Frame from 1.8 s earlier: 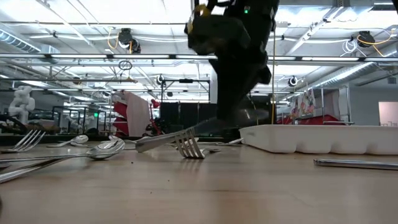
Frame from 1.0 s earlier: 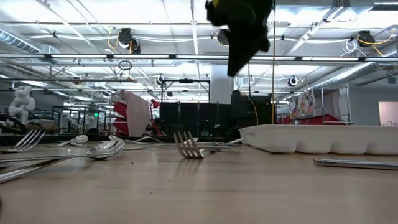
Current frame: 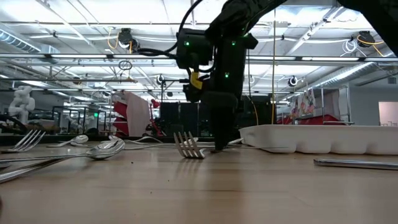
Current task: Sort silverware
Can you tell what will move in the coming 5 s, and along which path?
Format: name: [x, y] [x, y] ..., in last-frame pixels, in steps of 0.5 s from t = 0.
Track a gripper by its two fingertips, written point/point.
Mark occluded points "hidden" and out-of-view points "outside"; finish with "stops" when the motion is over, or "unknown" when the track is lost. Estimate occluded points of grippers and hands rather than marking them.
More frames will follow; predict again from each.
silver table knife: [235, 147] [228, 148] [232, 108] [237, 67] [247, 70] [259, 83] [269, 110] hidden hidden hidden hidden
silver fork: [195, 149] [174, 146] [170, 147] [166, 147] stops
robot's right gripper: [219, 152]/[223, 148] [224, 157]/[224, 157] [216, 125]/[216, 125] [226, 62]/[226, 62] [270, 64]/[270, 64] [268, 64]/[268, 64] [270, 100]/[270, 100] [267, 124]/[267, 124] [266, 132]/[266, 132] [267, 134]/[256, 131] [252, 87]/[249, 83]

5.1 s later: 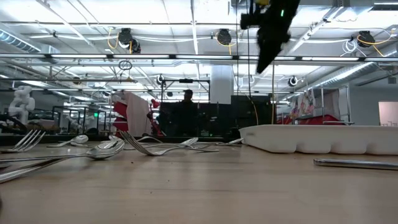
silver spoon: hidden hidden hidden hidden hidden hidden hidden [325, 53] [307, 31] [302, 30] hidden
robot's right gripper: [258, 74]/[259, 73] [383, 54]/[393, 61] outside outside outside outside outside [327, 54]/[327, 54] [301, 32]/[301, 32] [301, 29]/[301, 29] outside

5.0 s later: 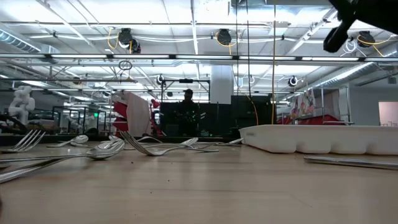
robot's left gripper: outside outside outside outside outside outside outside outside outside outside [275, 23]/[275, 22]

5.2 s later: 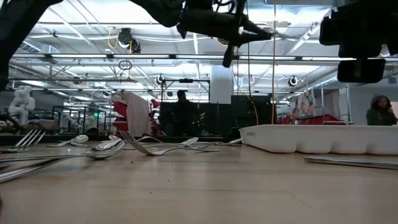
silver spoon: [277, 34] [287, 85] [292, 116] [292, 124] hidden hidden hidden hidden hidden hidden hidden
robot's left gripper: [271, 37]/[272, 36] [281, 83]/[281, 83] [284, 112]/[284, 112] [282, 118]/[282, 117] [283, 131]/[284, 130] [285, 134]/[291, 130] [283, 125]/[288, 120] [299, 21]/[299, 11] outside outside outside
robot's right gripper: [339, 9]/[336, 32] [340, 7]/[337, 30] [340, 4]/[336, 28] [338, 6]/[333, 29] [334, 9]/[330, 32] [334, 9]/[329, 32] [335, 13]/[331, 37] [374, 54]/[367, 77] outside outside outside

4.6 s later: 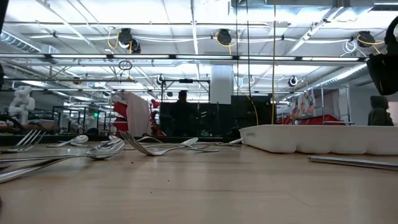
silver table knife: [364, 163] [364, 163] [364, 163] [364, 163] [364, 163] [364, 163] [353, 161] [341, 160] [339, 161] [325, 160] [282, 157]
robot's left gripper: outside outside [325, 43]/[320, 43] [344, 102]/[343, 103] [332, 115]/[332, 116] [336, 137]/[336, 137] [307, 168]/[307, 168] [267, 183]/[267, 183] [261, 191]/[261, 191] [242, 191]/[242, 191] [193, 171]/[193, 171]

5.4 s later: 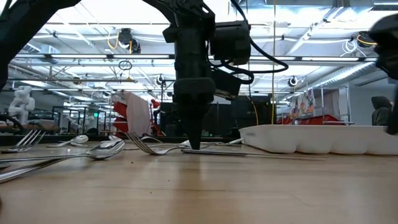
silver fork: [166, 147] [166, 147] [166, 147] [166, 147] [167, 147] [170, 147] [174, 147] stops
silver table knife: [250, 154] [253, 154] [260, 155] [260, 155] [262, 155] [268, 155] [273, 155] stops
robot's left gripper: [186, 161]/[186, 161] [191, 161]/[191, 161] [200, 157]/[200, 157] [201, 136]/[201, 136] [192, 148]/[192, 148] [192, 156]/[192, 156] [197, 157]/[197, 157] [201, 157]/[201, 157] [194, 165]/[194, 165] stops
robot's right gripper: [387, 134]/outside [331, 121]/[344, 132] [330, 127]/[344, 140] [321, 117]/[333, 131] [321, 117]/[333, 131] [354, 144]/[370, 155] [343, 149]/[360, 160] [335, 161]/[352, 171] [379, 153]/outside [345, 147]/[367, 159] [332, 151]/[354, 163]

